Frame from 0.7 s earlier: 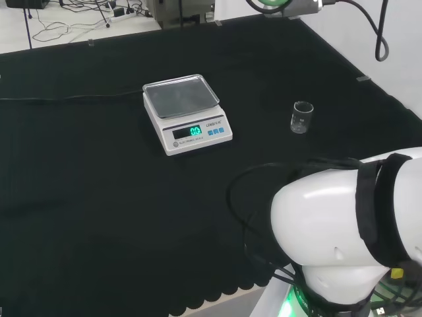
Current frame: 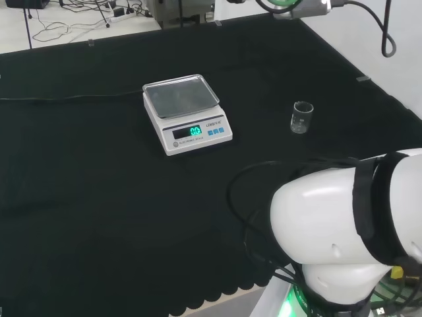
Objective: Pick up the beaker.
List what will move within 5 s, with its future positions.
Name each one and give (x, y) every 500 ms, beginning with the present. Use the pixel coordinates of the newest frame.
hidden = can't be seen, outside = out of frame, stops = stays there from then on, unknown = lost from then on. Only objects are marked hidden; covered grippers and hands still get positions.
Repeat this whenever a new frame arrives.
robot's hand: outside outside (262, 15) (270, 42) (277, 63) (290, 75) (298, 74) (295, 82) (291, 89) (286, 99) (288, 109)

